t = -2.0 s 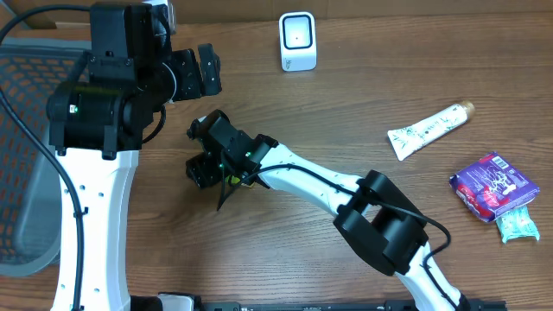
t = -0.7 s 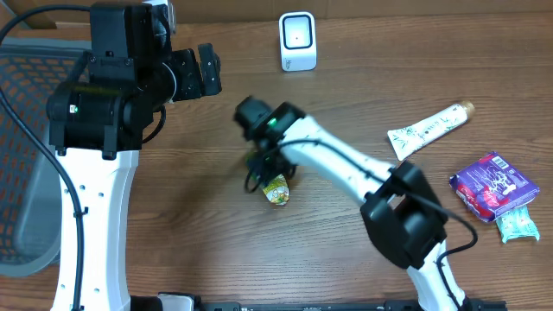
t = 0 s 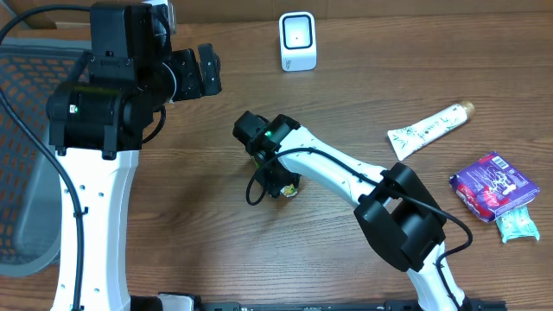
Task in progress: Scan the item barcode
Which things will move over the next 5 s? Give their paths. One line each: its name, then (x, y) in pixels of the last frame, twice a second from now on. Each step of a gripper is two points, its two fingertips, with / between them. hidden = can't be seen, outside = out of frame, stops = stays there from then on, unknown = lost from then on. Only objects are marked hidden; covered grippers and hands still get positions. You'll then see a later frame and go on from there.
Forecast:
green snack packet: (274, 171) (275, 167) (309, 131) (335, 95) (325, 54) (316, 16) hidden (302, 37) hidden hidden hidden
robot's right gripper: (276, 190)/(295, 173) (285, 180)/(288, 178) (295, 175)/(296, 174) (342, 114)/(342, 116) (338, 89)/(339, 89) (319, 44)/(321, 44) (313, 50)/(315, 50) (306, 57)/(308, 57) (308, 64)/(310, 63) (358, 56)/(360, 56) (420, 103)/(422, 104)

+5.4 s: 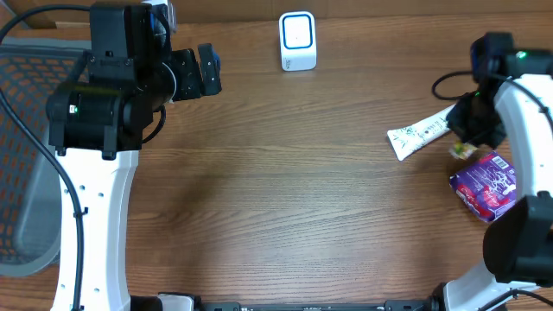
green snack packet: (473, 138) (466, 145) (459, 152) (453, 159) stops
robot's left gripper: (161, 71)/(215, 62) (161, 71)/(215, 62) (161, 71)/(215, 62) (161, 71)/(215, 62) (161, 71)/(215, 62) (161, 71)/(215, 62) (161, 71)/(215, 62) (161, 71)/(215, 62) (122, 101)/(179, 99) (154, 172)/(203, 174) (162, 182)/(209, 185)
robot's right gripper: (467, 141)/(469, 142) (442, 142)/(468, 160) (444, 121)/(495, 147) (465, 136)/(526, 141) (436, 134)/(498, 121) (410, 172)/(461, 160) (400, 183)/(447, 169) stops

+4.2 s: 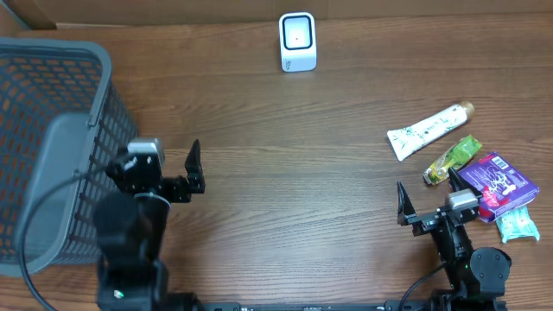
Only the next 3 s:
robot's left gripper: (139, 143)/(192, 143) (157, 177)/(205, 179) (162, 182)/(209, 185) stops

